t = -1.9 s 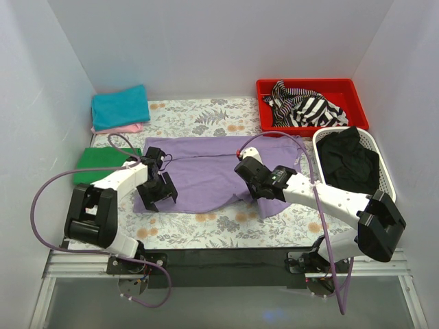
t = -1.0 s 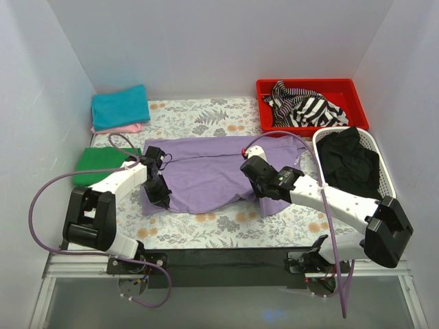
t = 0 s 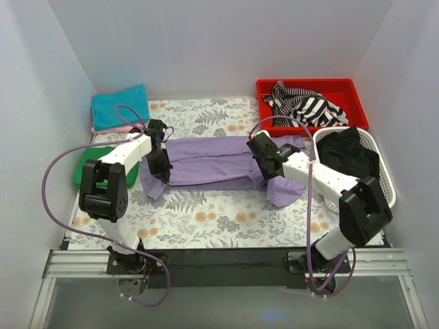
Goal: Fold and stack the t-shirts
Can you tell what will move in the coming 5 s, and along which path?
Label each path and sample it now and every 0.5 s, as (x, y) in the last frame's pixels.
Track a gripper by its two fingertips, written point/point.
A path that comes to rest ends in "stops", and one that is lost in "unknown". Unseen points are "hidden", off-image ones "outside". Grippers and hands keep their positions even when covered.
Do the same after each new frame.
robot's left gripper: (167, 181)/(168, 181) (166, 175)/(167, 175) (156, 159)/(171, 156) (150, 152)/(172, 146) (171, 162)/(190, 155) (173, 175)/(192, 167) (172, 175)/(191, 167) (166, 183)/(187, 177) (154, 198)/(176, 192) stops
robot's right gripper: (273, 173)/(273, 173) (272, 171)/(272, 171) (267, 166)/(282, 160) (275, 155)/(294, 149) (263, 175)/(278, 170) (259, 184)/(270, 180) (264, 186)/(265, 186) (271, 181)/(271, 181) (287, 170)/(287, 170) (290, 165)/(290, 165) (286, 150)/(286, 150)

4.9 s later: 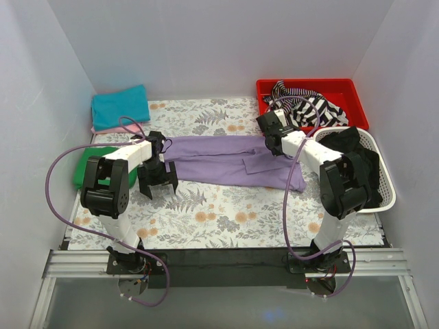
purple t-shirt: (227, 161) (227, 161) (227, 161) (227, 161) (227, 161) (227, 161) (227, 161) (232, 163) (241, 167) (241, 167) (234, 165)
robot's left gripper: (152, 198)/(174, 193) (153, 197)/(175, 192) (149, 182)/(172, 176) (145, 179)/(167, 172) (143, 178)/(165, 169) (132, 179)/(154, 174) (125, 180)/(148, 176) (115, 177)/(139, 175) (130, 173)/(154, 171) (141, 182)/(165, 179) (129, 170)/(152, 172)
robot's right gripper: (287, 151)/(287, 151) (278, 154)/(292, 150) (259, 153)/(273, 149) (249, 155)/(262, 151) (247, 165)/(260, 162) (249, 166)/(262, 163) (252, 166)/(266, 163) (268, 171)/(283, 169) (269, 171)/(283, 168) (267, 172)/(281, 170) (269, 179)/(283, 176)

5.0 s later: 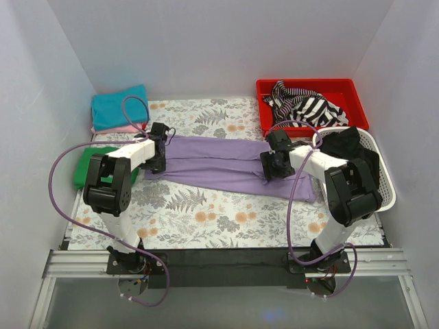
purple t-shirt: (233, 165) (231, 165) (231, 165) (228, 165) (215, 169) (200, 178) (198, 181) (198, 180) (197, 180) (195, 181) (199, 184)
robot's left gripper: (129, 170)/(152, 172) (124, 170)/(146, 172) (133, 157)/(157, 157) (155, 162)/(178, 161) (161, 191)/(185, 191) (181, 220)/(206, 220) (185, 228)/(211, 226) (183, 182)/(207, 184) (172, 173)/(195, 174) (175, 185)/(198, 186) (194, 210)/(217, 210)
robot's right gripper: (269, 179)/(283, 176) (272, 178)/(286, 175) (271, 168)/(286, 166) (264, 167)/(277, 165) (245, 154)/(258, 151) (219, 145)/(232, 139) (211, 142)/(225, 135) (218, 122)/(234, 114) (235, 151)/(250, 143) (223, 141)/(238, 134) (215, 129)/(230, 124)

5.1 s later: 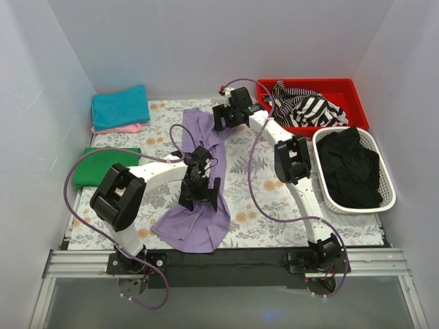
robot's left gripper: (194, 210)/(217, 210) (180, 168)/(204, 165) (201, 128)/(222, 126) (208, 136)/(225, 132) (203, 130)/(218, 124) (199, 127)/(214, 121) stops
robot's right gripper: (216, 128)/(230, 123) (231, 119)/(246, 113) (238, 182)/(250, 176) (223, 198)/(234, 190) (217, 220)/(228, 212) (216, 228)/(225, 220) (216, 227)/(225, 218) (213, 226)/(222, 217) (219, 221)/(219, 221) (215, 230)/(220, 224) (218, 230)/(221, 226)

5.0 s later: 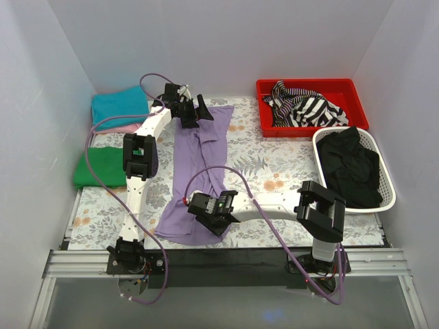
robot's left gripper: (198, 127)/(213, 120) (198, 127)/(212, 120) (198, 126)/(212, 119) (198, 126)/(212, 119) (181, 126)/(198, 119) (176, 166)/(194, 155) (184, 170)/(199, 158) (184, 170)/(199, 158) (187, 175)/(202, 162) (188, 167)/(203, 155) (183, 166)/(200, 156)
robot's right gripper: (217, 231)/(222, 225) (222, 227)/(222, 227) (219, 240)/(219, 240) (224, 236)/(232, 222) (221, 185)/(231, 178) (206, 174)/(213, 169) (210, 194)/(216, 190) (214, 206)/(220, 202) (208, 220)/(213, 215) (214, 220)/(221, 216) (227, 215)/(236, 210)

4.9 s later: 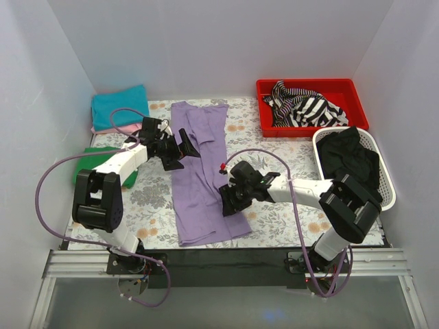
robot's left gripper: (184, 166)/(200, 156) (182, 168)/(199, 157) (176, 171)/(195, 160) (176, 199)/(192, 184) (168, 231)/(188, 217) (167, 241)/(189, 228) (166, 251)/(190, 239) (176, 244)/(189, 236) (176, 247)/(188, 239) (177, 252)/(184, 248) (181, 250)/(182, 249)
robot's right gripper: (224, 214)/(233, 209) (224, 231)/(232, 223) (231, 216)/(242, 206) (251, 222)/(263, 217) (248, 239)/(259, 234) (244, 242)/(253, 239) (242, 246)/(250, 243) (238, 246)/(245, 243) (236, 245)/(244, 242) (241, 242)/(245, 241) (243, 244)/(243, 244)

